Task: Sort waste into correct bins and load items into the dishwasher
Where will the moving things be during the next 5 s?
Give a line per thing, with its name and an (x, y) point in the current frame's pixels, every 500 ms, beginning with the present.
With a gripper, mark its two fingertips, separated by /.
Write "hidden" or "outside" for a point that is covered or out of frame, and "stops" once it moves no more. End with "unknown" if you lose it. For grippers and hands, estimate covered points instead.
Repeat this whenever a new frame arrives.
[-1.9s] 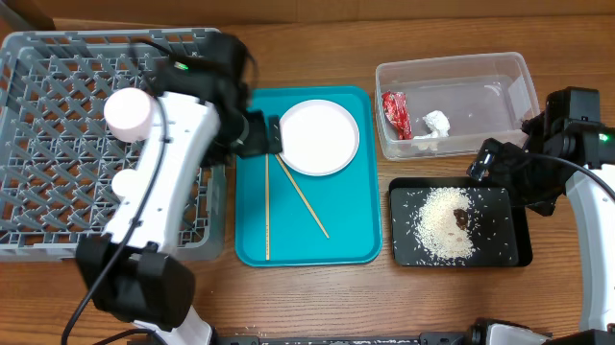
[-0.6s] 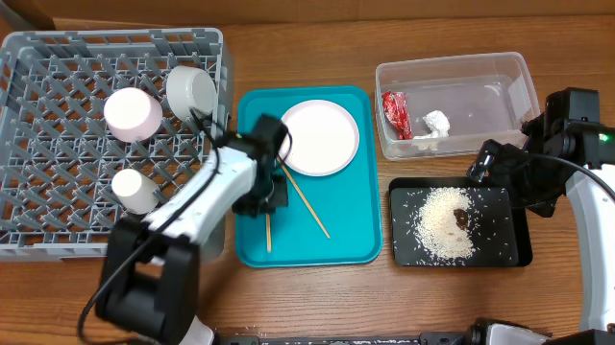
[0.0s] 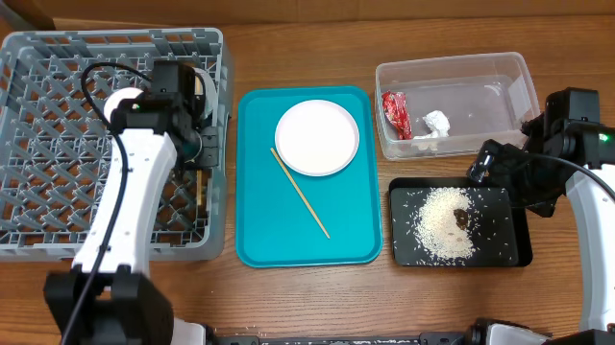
wooden chopstick: (300, 193) (300, 193) (300, 193) (293, 189) (271, 180) (220, 135) (200, 157) hidden hidden hidden hidden
white round plate: (317, 137) (317, 137) (317, 137) (320, 136) (329, 134) (329, 134) (329, 134) (325, 136) (306, 147) (286, 158) (281, 155)
robot's left gripper: (200, 159)/(200, 159) (192, 165)/(231, 163) (269, 172)/(307, 167) (290, 206)/(303, 205) (274, 190)/(274, 190) (213, 149)/(214, 149) (189, 164)/(210, 164) (239, 112)/(272, 119) (325, 144)/(351, 164) (314, 185)/(319, 188) (312, 182)/(312, 182)

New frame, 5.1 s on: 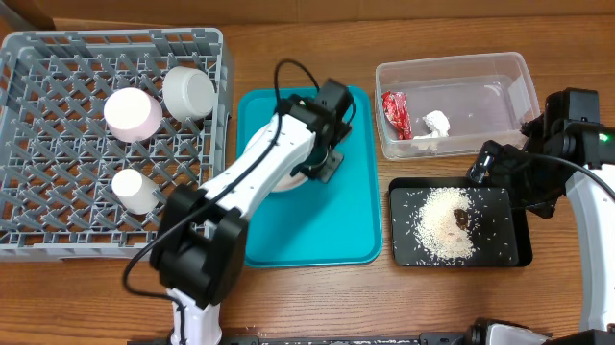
white round plate: (282, 153) (241, 127) (213, 138) (204, 154) (204, 155) (204, 157) stops
robot's left gripper: (315, 170)/(315, 170) (268, 119)/(268, 119) (226, 123)/(226, 123) (196, 143)/(221, 126) (133, 187)/(180, 165) (133, 205)/(188, 191) (126, 261)/(191, 252) (134, 271)/(197, 262) stops
robot's right gripper: (468, 176)/(514, 200) (468, 176)/(514, 200) (468, 177)/(514, 201) (468, 176)/(514, 201) (444, 151)/(489, 165) (462, 170)/(512, 182) (476, 202)/(529, 215) (473, 214)/(525, 228) (469, 220)/(520, 230) (469, 183)/(525, 181) (447, 196)/(498, 191)

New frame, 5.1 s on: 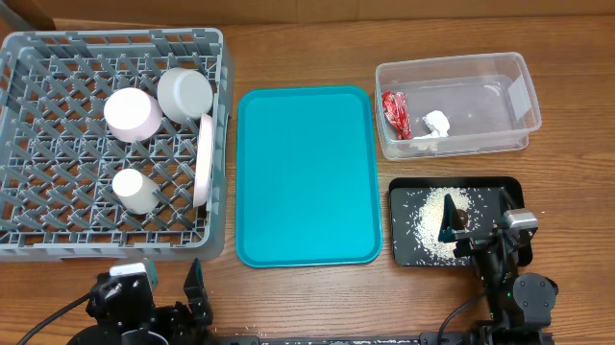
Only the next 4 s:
robot's left gripper: (134, 271)/(197, 262) (134, 271)/(197, 262) (132, 256)/(195, 248) (185, 201)/(237, 209) (178, 202)/(228, 203) stops

